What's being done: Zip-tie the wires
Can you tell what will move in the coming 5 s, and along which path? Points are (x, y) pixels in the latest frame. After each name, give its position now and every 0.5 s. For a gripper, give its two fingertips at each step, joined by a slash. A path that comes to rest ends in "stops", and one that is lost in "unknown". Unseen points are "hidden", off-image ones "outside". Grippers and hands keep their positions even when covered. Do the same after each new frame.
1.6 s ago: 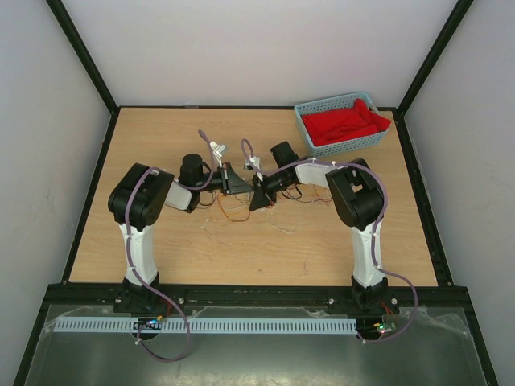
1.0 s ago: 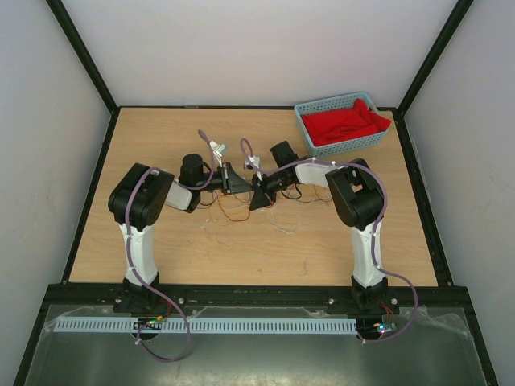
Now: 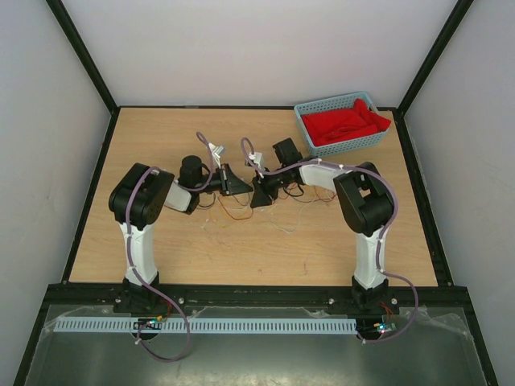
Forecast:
robot's right gripper: (251, 206)/(252, 200) (255, 208)/(256, 202) (256, 206)/(256, 202) (255, 204)/(255, 204) (259, 207)/(259, 207) (255, 211)/(255, 211) (253, 209)/(253, 209) (252, 211)/(252, 211) (251, 212)/(251, 212) (250, 212)/(250, 212) (247, 213)/(247, 213)

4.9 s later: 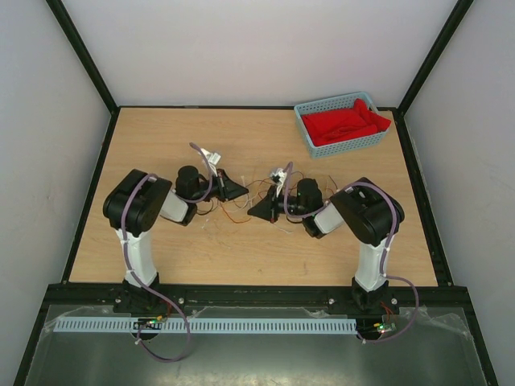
white zip tie: (248, 200) (249, 206) stops
robot's left gripper: (248, 190)/(248, 190) (246, 202)/(246, 202) (250, 208)/(250, 209) (245, 205)/(245, 205) (245, 206)/(245, 207) stops
robot's right gripper: (247, 212)/(247, 212) (246, 216)/(246, 216) (248, 222)/(248, 222) stops

